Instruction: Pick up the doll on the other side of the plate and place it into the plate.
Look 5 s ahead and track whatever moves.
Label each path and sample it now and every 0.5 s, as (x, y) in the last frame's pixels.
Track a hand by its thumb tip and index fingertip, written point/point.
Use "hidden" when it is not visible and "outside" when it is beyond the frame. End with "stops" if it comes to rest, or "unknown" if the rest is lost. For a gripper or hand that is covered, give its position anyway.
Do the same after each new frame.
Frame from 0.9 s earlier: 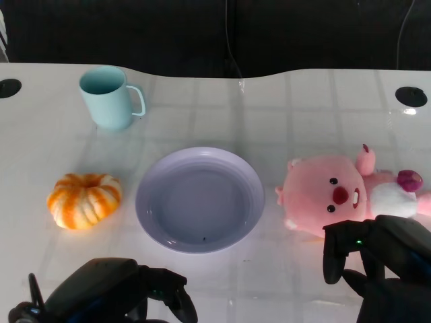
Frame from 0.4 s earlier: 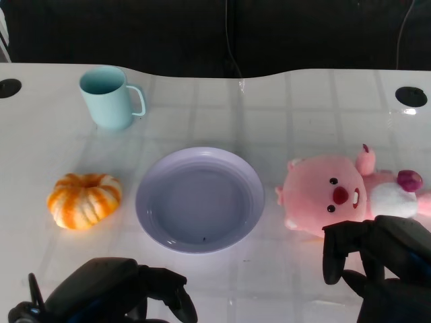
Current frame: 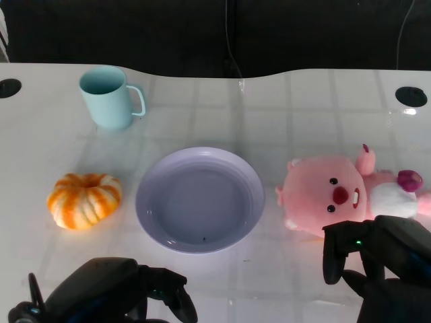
pink plush doll: (349, 197) (349, 197) (349, 197) (349, 197) (349, 197) (348, 195) (344, 189) (341, 184) (327, 176) (304, 166) (282, 157)
right robot hand: (342, 272)/(331, 283) (335, 247)/(310, 229) (346, 231)/(337, 155) (353, 230)/(347, 159) (360, 228)/(356, 163) (363, 224)/(360, 165) (360, 217)/(356, 163) (357, 209)/(351, 161) (343, 198)/(335, 151) (323, 185)/(312, 136) (303, 172)/(288, 121)

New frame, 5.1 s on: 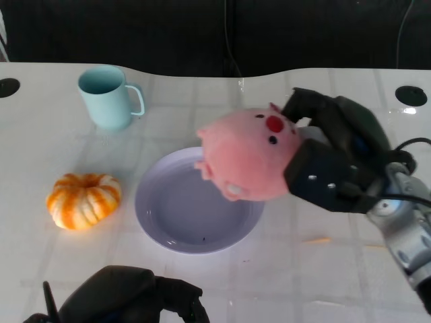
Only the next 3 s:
pink plush doll: (277, 155) (215, 169) (203, 188) (204, 194) stops
right robot hand: (299, 169)/(284, 118) (234, 179)/(221, 131) (223, 196)/(197, 144) (220, 203)/(202, 138) (251, 210)/(232, 145) (301, 225)/(280, 193) (341, 262)/(322, 258)

